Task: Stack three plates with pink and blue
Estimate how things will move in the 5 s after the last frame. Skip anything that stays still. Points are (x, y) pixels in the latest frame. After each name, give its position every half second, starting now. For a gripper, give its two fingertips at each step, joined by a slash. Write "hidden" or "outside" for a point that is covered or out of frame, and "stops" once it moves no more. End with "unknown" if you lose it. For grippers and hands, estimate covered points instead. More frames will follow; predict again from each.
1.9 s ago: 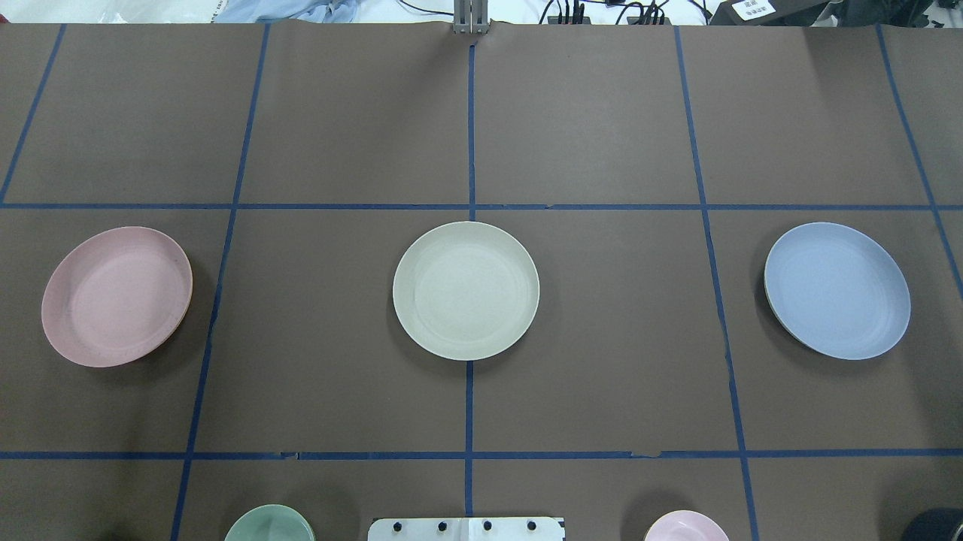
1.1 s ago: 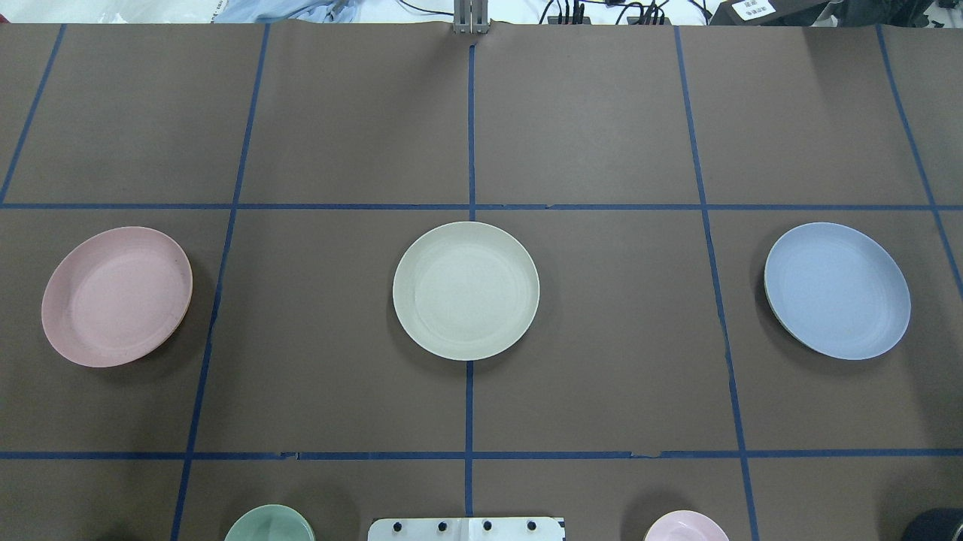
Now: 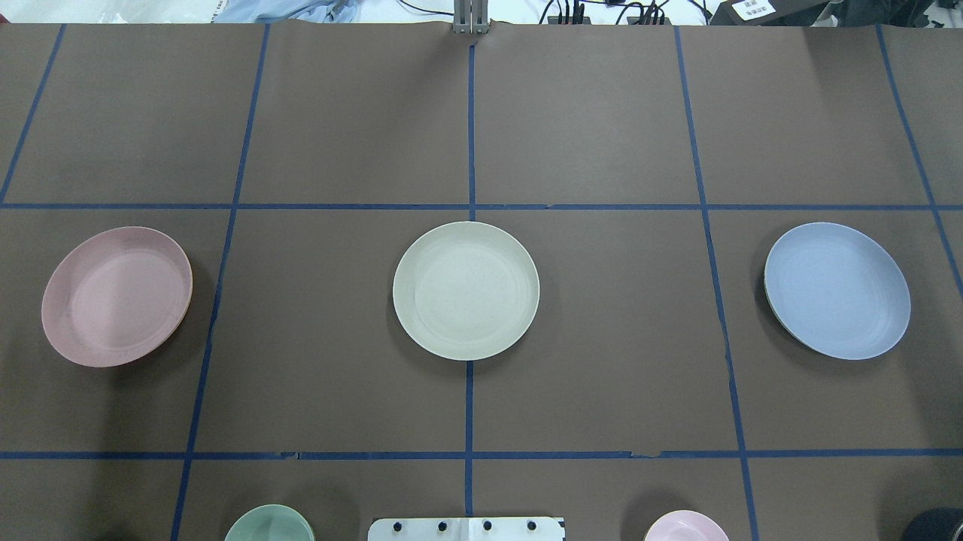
pink plate: (117, 296) (117, 296) (117, 297) (117, 307) (117, 314) (125, 302) (149, 286) (221, 257) (307, 244) (368, 261) (388, 269)
robot's left gripper: outside outside (6, 300)/(50, 298) (42, 311)/(76, 310) (57, 315)/(63, 315) (59, 300)/(62, 300) (67, 283)/(69, 283) (126, 253)/(128, 252) (237, 266)/(239, 264) (304, 289)/(306, 287) (317, 294)/(319, 292)
robot's right gripper: outside outside outside outside outside outside outside (929, 241)/outside (878, 263)/(930, 258) (870, 276)/(920, 271) (876, 289)/(912, 286)

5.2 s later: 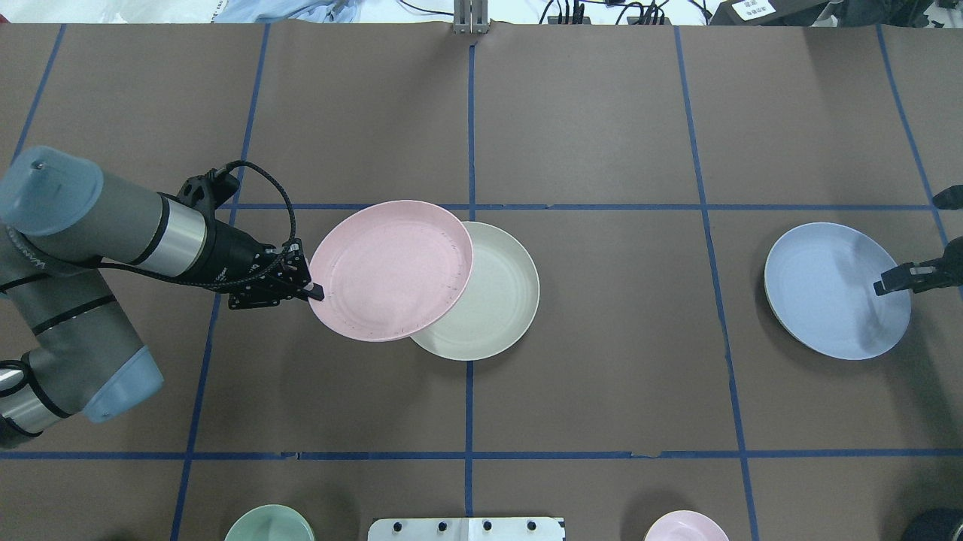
pink plate: (391, 270) (428, 277) (459, 277) (462, 277) (466, 287) (466, 289) (466, 289) (466, 289) (466, 289) hidden hidden
blue plate: (837, 290) (833, 297) (828, 287) (837, 271) (823, 242) (757, 223) (635, 218) (531, 238) (471, 286) stops
robot's left gripper: (324, 299)/(327, 297) (354, 304)/(356, 302) (390, 303)/(392, 301) (389, 305)/(398, 299) (354, 303)/(399, 272) (299, 274)/(352, 253) (209, 259)/(264, 250) (145, 249)/(201, 250) (136, 247)/(192, 248) (128, 249)/(185, 250) (116, 250)/(172, 252)
robot's right gripper: (881, 290)/(904, 288) (887, 292)/(892, 291) (892, 276)/(895, 276) (904, 260)/(906, 260) (893, 241)/(895, 242) (825, 226)/(828, 227) (706, 218)/(708, 219) (586, 248)/(589, 249) (543, 292)/(545, 293) (531, 293)/(537, 295) (545, 252)/(584, 263)

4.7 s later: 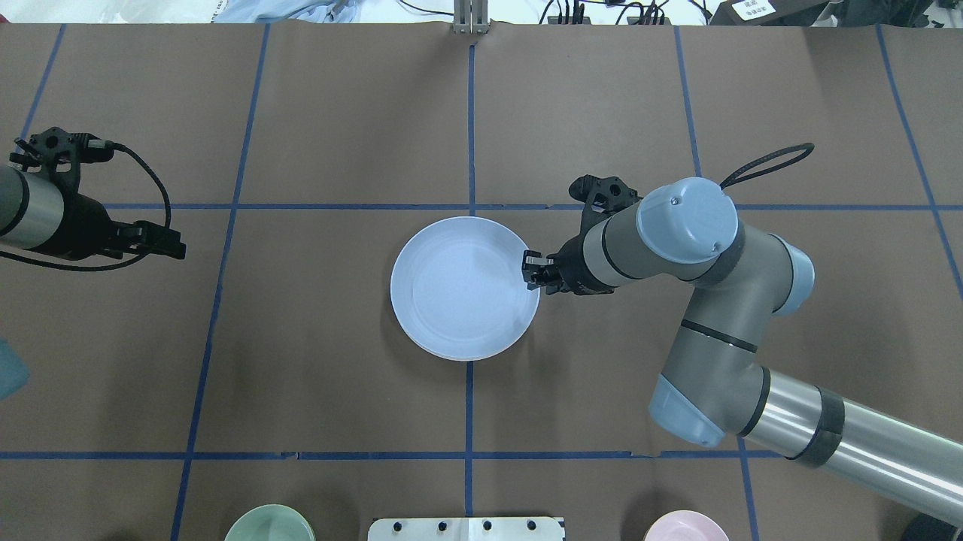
robot's left gripper: (126, 251)/(182, 252) (92, 242)/(150, 247) outside/(6, 231) outside outside outside outside outside outside outside outside
robot's right gripper: (532, 285)/(545, 288) (567, 233)/(615, 247) (708, 223)/(770, 222) (876, 240)/(940, 229) (945, 246)/outside outside outside outside outside stops

